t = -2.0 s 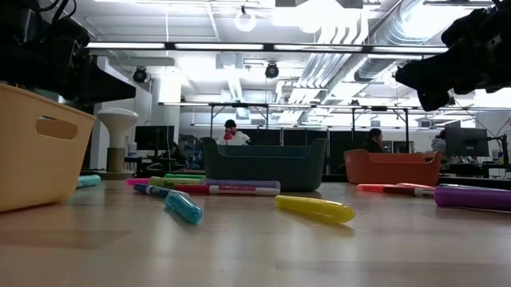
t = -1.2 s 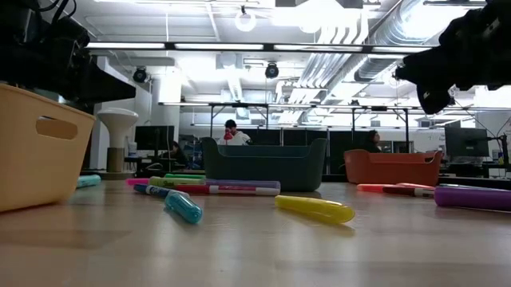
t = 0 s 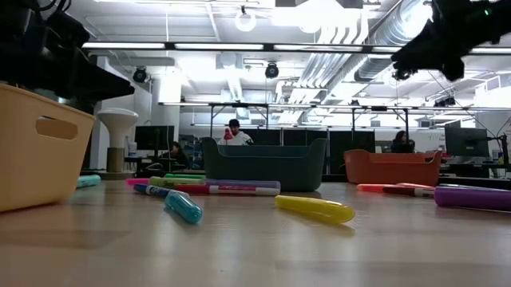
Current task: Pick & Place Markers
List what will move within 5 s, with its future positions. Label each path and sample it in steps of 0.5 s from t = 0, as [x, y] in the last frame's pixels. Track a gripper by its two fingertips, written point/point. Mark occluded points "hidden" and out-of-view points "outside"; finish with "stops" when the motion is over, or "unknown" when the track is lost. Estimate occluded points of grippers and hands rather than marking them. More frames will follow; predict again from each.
dark teal basket: [263, 165] [263, 165] [263, 165] [263, 165] [263, 165] [263, 165] [263, 165] [263, 164] [263, 164] [259, 155] [255, 165]
robot's right gripper: [390, 60]/[392, 66] [359, 65]/[362, 68] [309, 90]/[312, 92] [285, 115]/[290, 116] [269, 140]/[274, 142] [255, 146]/[262, 147] [255, 147]/[262, 148] [261, 163]/[268, 164] [262, 174]/[269, 174] [264, 179]/[268, 178] [265, 179]/[267, 178]

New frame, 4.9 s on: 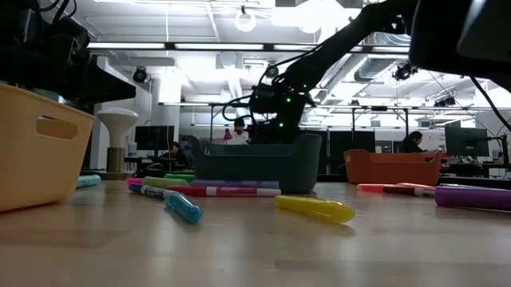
dark purple marker: hidden hidden [286, 142] [339, 132] [374, 136] [386, 150] [390, 158] hidden hidden hidden hidden
blue Expo marker: [157, 192] [148, 193] stops
robot's right gripper: [265, 179]/[267, 179] [268, 177]/[269, 177] [290, 141]/[291, 141] [339, 129]/[340, 128] [385, 136]/[384, 136] [377, 155]/[376, 154] [376, 161]/[374, 159] [375, 159]/[374, 156] [380, 146]/[384, 144] [380, 133]/[391, 134] [391, 135]/[402, 132]

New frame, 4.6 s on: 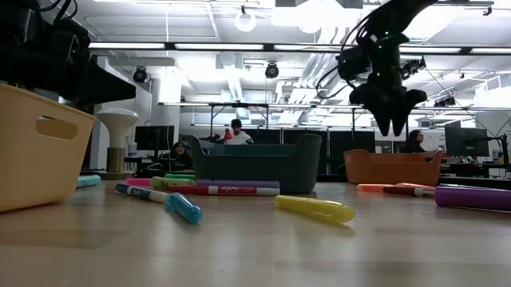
orange-red highlighter: [417, 187] [417, 187] [417, 187] [417, 187] [417, 187] [417, 187] [417, 187] [417, 187] [411, 183] [405, 178] [354, 132]
robot's left gripper: [135, 97]/[135, 93] [135, 97]/[135, 93] [135, 97]/[135, 93] [135, 97]/[135, 93] [135, 97]/[135, 93] [135, 97]/[135, 93] [135, 97]/[135, 93] [135, 97]/[135, 93] [135, 97]/[135, 93] [135, 95]/[135, 91] [139, 72]/[139, 67]
robot's right gripper: [388, 136]/[398, 136] [392, 137]/[402, 134] [407, 169]/[422, 168] [404, 185]/[421, 184] [399, 183]/[416, 182] [406, 196]/[423, 193] [410, 199]/[425, 197] [423, 201]/[436, 199] [430, 200]/[432, 200] [424, 188]/[426, 187] [364, 140]/[365, 140]

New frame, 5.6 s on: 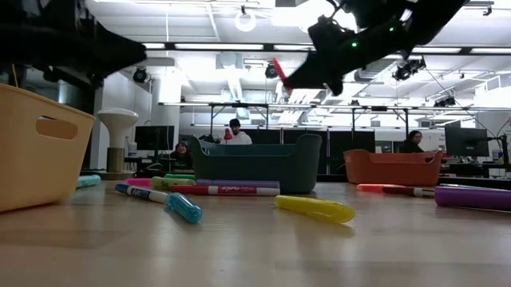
orange-red highlighter: [281, 76] [252, 51] [244, 50] [244, 53] [226, 59] [207, 65] [154, 67] [81, 72] hidden hidden hidden
robot's left gripper: [149, 55]/[149, 48] [202, 47]/[201, 40] [246, 49]/[246, 43] [254, 44]/[254, 42] [254, 45]/[254, 43] [240, 60]/[240, 58] [166, 59]/[165, 57] [90, 93]/[87, 89] outside outside outside
robot's right gripper: [280, 83]/[281, 84] [247, 55]/[247, 55] [244, 60]/[245, 61] [245, 63]/[245, 64] [245, 62]/[245, 64] [271, 73]/[277, 76] [288, 96]/[293, 97] [299, 108]/[303, 109] [302, 112]/[307, 113] [309, 118]/[312, 118] [318, 89]/[324, 93]

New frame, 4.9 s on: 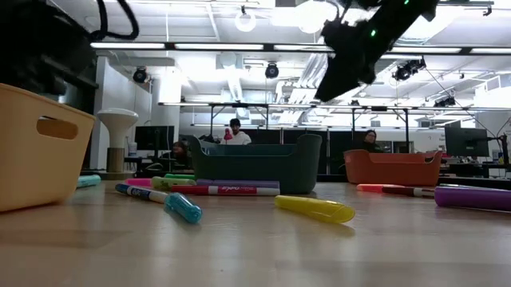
turquoise highlighter: [84, 182] [84, 182] [84, 182] [84, 182] [84, 182] [84, 182] [84, 182] [87, 182] [89, 182] [95, 179] [104, 171]
robot's left gripper: outside [99, 50]/[94, 46] [116, 57]/[121, 53] [112, 87]/[120, 86] [105, 110]/[124, 110] [86, 135]/[107, 137] [74, 160]/[99, 161] [64, 178]/[91, 179] [65, 189]/[84, 191] [75, 190]/[80, 190] [95, 177]/[98, 178]
robot's right gripper: [315, 97]/[321, 100] [336, 89]/[340, 93] [356, 96]/[361, 98] [371, 103]/[379, 100] [394, 110]/[402, 111] [398, 116]/[404, 121] [402, 112]/[406, 118] [405, 108]/[409, 115] [409, 104]/[412, 112] [415, 101]/[416, 111] [403, 93]/[406, 102]

